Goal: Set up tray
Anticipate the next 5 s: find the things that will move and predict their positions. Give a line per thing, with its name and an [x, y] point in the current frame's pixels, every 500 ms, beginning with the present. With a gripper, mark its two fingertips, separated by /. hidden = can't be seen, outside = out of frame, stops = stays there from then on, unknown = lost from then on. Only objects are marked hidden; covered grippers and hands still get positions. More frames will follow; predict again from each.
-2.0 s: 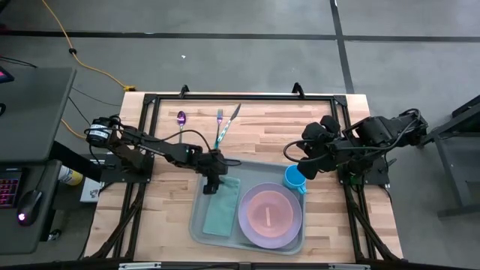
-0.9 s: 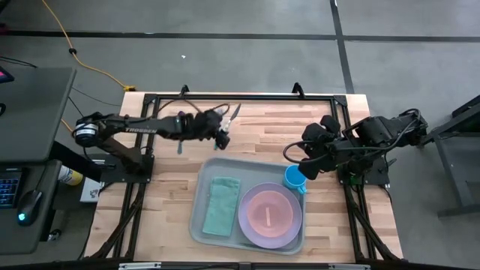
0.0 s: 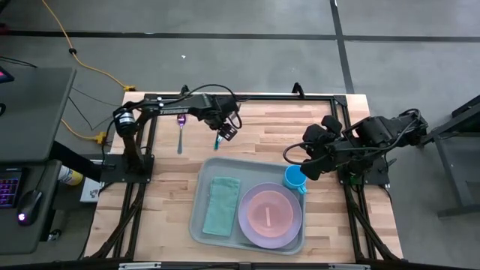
knife with patterned teal handle: [229, 124] [229, 124] [229, 124] [229, 124] [229, 124] [229, 124] [229, 124] [231, 126] [233, 129] [234, 133] [235, 137]
robot's left gripper: [218, 125]/[226, 132] [222, 127]/[230, 133] [221, 122]/[230, 128] [223, 128]/[231, 134] [223, 128]/[230, 135] [223, 129]/[230, 135] [223, 129]/[230, 135] [225, 131]/[227, 133] [227, 132]/[227, 132] [226, 132]/[226, 132] [222, 144]/[222, 145]
robot's right gripper: [302, 145]/[302, 145] [304, 145]/[304, 145] [312, 141]/[312, 141] [312, 141]/[312, 141] [313, 142]/[313, 142] [313, 144]/[313, 144] [315, 146]/[315, 146] [320, 145]/[320, 145] stops

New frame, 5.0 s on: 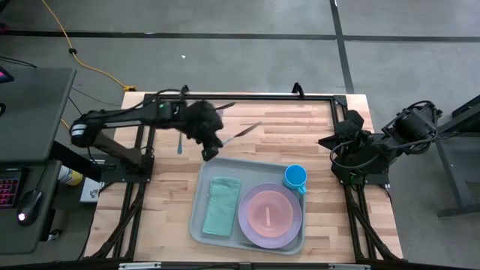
knife with patterned teal handle: [235, 137] [225, 146] [212, 163] [223, 184] [223, 194] [225, 195] [231, 201] [231, 202] stops
robot's left gripper: [222, 144]/[222, 145] [212, 161]/[212, 162] [206, 179]/[206, 179] [214, 197]/[215, 197] [216, 202]/[217, 202] [219, 206]/[220, 206] [226, 214]/[227, 214] [221, 211]/[222, 211] [223, 212]/[224, 212] [226, 215]/[226, 215] [227, 216]/[228, 216]
robot's right gripper: [319, 142]/[319, 142] [319, 141]/[319, 141] [319, 141]/[319, 141] [319, 142]/[319, 142] [326, 143]/[326, 143] [332, 142]/[332, 142] [333, 144]/[333, 144] stops

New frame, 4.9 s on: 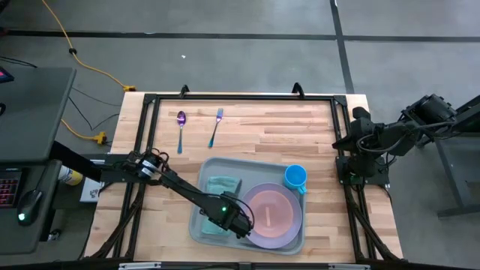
robot's left gripper: [227, 216]/[227, 216] [225, 214]/[232, 217] [220, 207]/[228, 210] [222, 166]/[230, 170] [207, 115]/[214, 120] [205, 109]/[210, 114] [213, 111]/[219, 114] [209, 117]/[219, 122] [213, 121]/[223, 127] stops
robot's right gripper: [333, 147]/[333, 147] [333, 147]/[333, 147] [333, 147]/[333, 147] [334, 147]/[334, 147] [334, 145]/[334, 145] [333, 138]/[333, 138] [332, 134]/[332, 134] [332, 130]/[332, 130] stops

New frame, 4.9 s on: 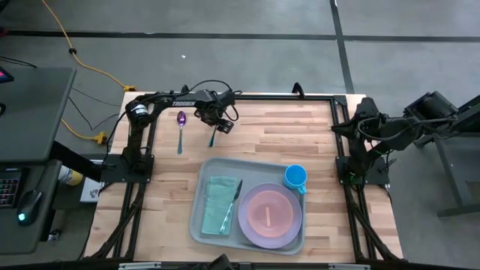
iridescent fork: [216, 128] [216, 128] [217, 128] [217, 128] [217, 126] [218, 124] [218, 117] [213, 125] [206, 153] [208, 178] [218, 192]
robot's left gripper: [212, 123]/[221, 129] [214, 123]/[220, 127] [216, 127]/[218, 127] [217, 127]/[217, 127] [219, 124]/[219, 124] [220, 122]/[220, 122] [221, 111]/[221, 111] [216, 123]/[216, 123] [207, 150]/[207, 150] [213, 176]/[213, 176] [223, 190]/[223, 190]
robot's right gripper: [332, 129]/[332, 129] [332, 129]/[332, 129] [332, 131]/[332, 131] [332, 131]/[332, 131] [332, 131]/[332, 131] [332, 132]/[332, 132] [332, 133]/[332, 133] [332, 134]/[332, 134] [332, 136]/[332, 136] [333, 139]/[333, 139] [333, 141]/[333, 141]

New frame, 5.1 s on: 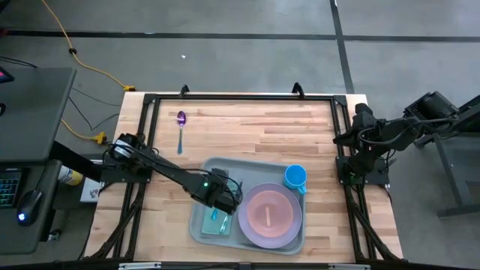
iridescent fork: [221, 195] [217, 204] [218, 204] [219, 206] [220, 208] stops
robot's left gripper: [223, 192]/[223, 192] [219, 200]/[219, 200] [219, 200]/[219, 200] [220, 203]/[221, 203] [222, 204]/[222, 204] [222, 203]/[222, 203] [220, 203]/[223, 203] [222, 206]/[225, 207] [223, 204]/[225, 205] stops

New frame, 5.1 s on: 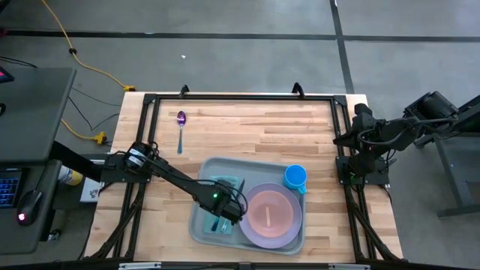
robot's left gripper: [220, 202]/[228, 206] [216, 189]/[226, 193] [196, 150]/[205, 155] [185, 125]/[195, 131] [179, 133]/[191, 137] [178, 128]/[190, 131] [178, 128]/[189, 131] [179, 129]/[188, 132] [182, 130]/[185, 131] [182, 131]/[182, 131] [189, 129]/[189, 129]
robot's right gripper: [334, 143]/[334, 143] [334, 143]/[334, 143] [334, 142]/[334, 142] [336, 139]/[336, 139] [336, 136]/[336, 136] [335, 133]/[335, 133] stops

